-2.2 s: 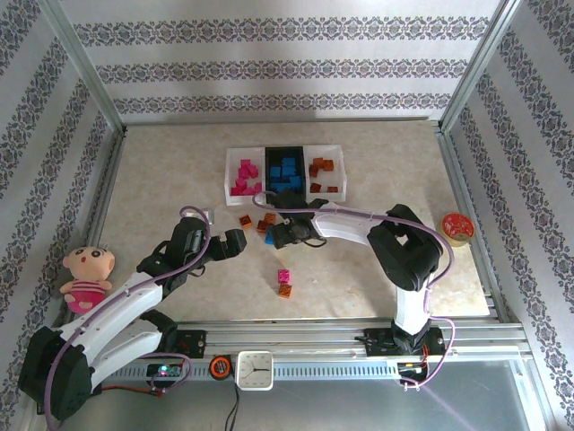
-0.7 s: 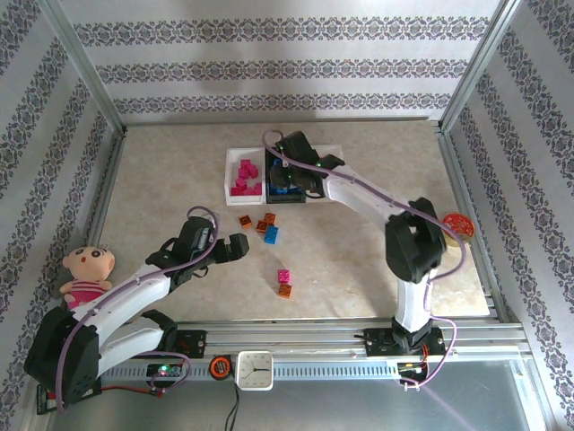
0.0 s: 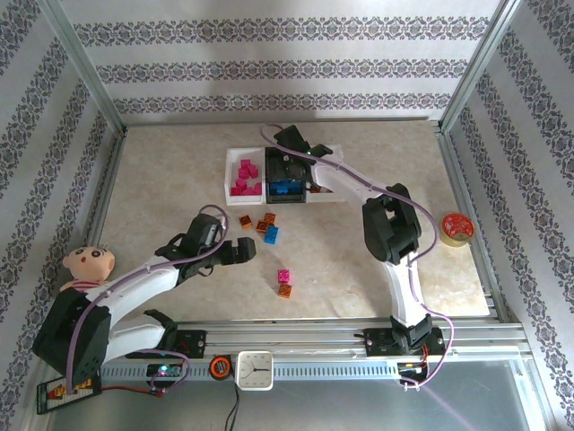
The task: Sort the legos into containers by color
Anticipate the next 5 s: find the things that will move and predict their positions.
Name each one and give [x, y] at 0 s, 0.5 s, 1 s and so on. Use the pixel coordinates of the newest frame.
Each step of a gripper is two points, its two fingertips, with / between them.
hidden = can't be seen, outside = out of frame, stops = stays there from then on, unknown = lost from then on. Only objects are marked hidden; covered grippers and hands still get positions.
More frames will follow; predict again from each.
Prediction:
pink lego brick: [283, 276] [283, 276] hidden hidden hidden [239, 175] hidden hidden [238, 173] stops
robot's left gripper: [226, 252]/[253, 249] [267, 261]/[288, 267] [272, 272]/[288, 279] [265, 270]/[273, 273] [233, 206]/[242, 206] [240, 169]/[251, 166] [230, 157]/[254, 151] [206, 200]/[233, 193] [201, 231]/[228, 222] [204, 237]/[230, 228] [204, 239]/[230, 230]
robot's right gripper: [276, 172]/[299, 171] [299, 198]/[323, 197] [313, 197]/[337, 197] [314, 199]/[338, 200] [317, 213]/[342, 214] [308, 236]/[332, 234] [283, 281]/[304, 266] [279, 297]/[294, 282] [288, 269]/[295, 264] [314, 169]/[321, 170] [313, 166]/[335, 169]

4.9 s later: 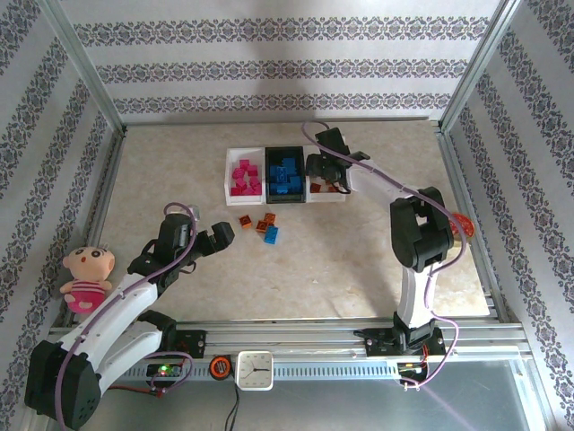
blue lego brick: [271, 234] hidden hidden hidden hidden hidden hidden [293, 174] [293, 174] [293, 174] hidden
robot's right gripper: [314, 167]/[335, 170] [271, 215]/[300, 211] [264, 234]/[282, 231] [266, 235]/[281, 232] [287, 227]/[295, 225] [280, 170]/[288, 169] [273, 173]/[297, 171] [257, 223]/[281, 219] [261, 219]/[285, 217] [271, 218]/[285, 218] [293, 218]/[301, 217]

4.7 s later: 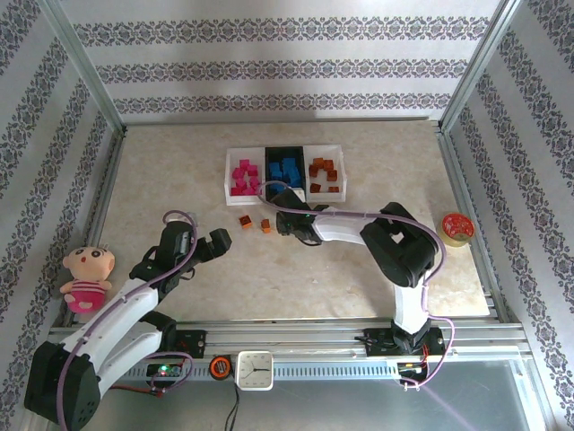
robot's left gripper: [200, 246]/[226, 237] [206, 246]/[232, 237] [209, 239]/[236, 230] [205, 233]/[232, 224] stops
robot's right gripper: [284, 222]/[293, 221] [284, 190]/[291, 189] [276, 166]/[296, 165] [280, 177]/[299, 176] [276, 177]/[291, 177] [277, 175]/[291, 176] [280, 173]/[293, 173] [280, 174]/[291, 174] [283, 174]/[289, 173] [283, 174]/[287, 173] [282, 167]/[286, 167]

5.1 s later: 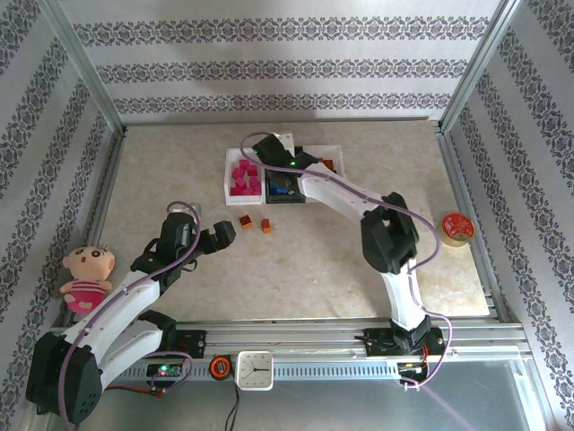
orange lego brick: [265, 225] [265, 225] hidden hidden hidden hidden hidden [316, 178] stops
orange lego brick: [245, 221] [245, 221] [245, 221] [245, 221] hidden hidden hidden hidden hidden [322, 182] [322, 182]
robot's left gripper: [204, 236]/[231, 228] [205, 237]/[231, 229] [201, 232]/[227, 224] [198, 233]/[225, 224] [203, 236]/[229, 228] [220, 219]/[246, 213] [239, 221]/[254, 219] [273, 204]/[282, 204] [312, 159]/[331, 159] [241, 158]/[271, 155] [156, 200]/[188, 196]
robot's right gripper: [287, 166]/[291, 165] [325, 160]/[341, 162] [276, 197]/[299, 194] [262, 226]/[276, 221] [291, 205]/[296, 204] [309, 171]/[331, 172] [315, 183]/[339, 185] [341, 194]/[367, 199] [349, 199]/[380, 207] [349, 199]/[380, 206] [362, 191]/[395, 200]

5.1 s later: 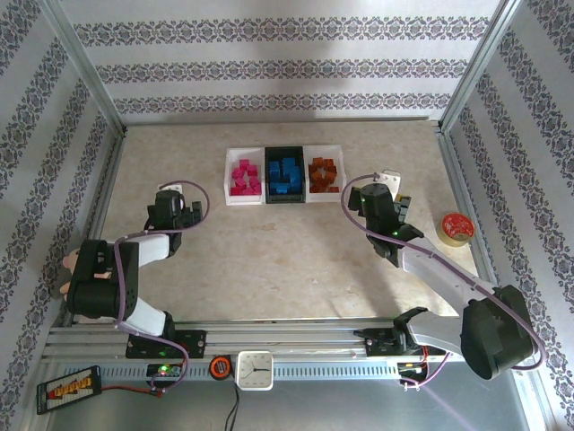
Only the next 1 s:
robot's right gripper: [362, 190]/[395, 196] [380, 197]/[413, 201] [373, 196]/[403, 197]

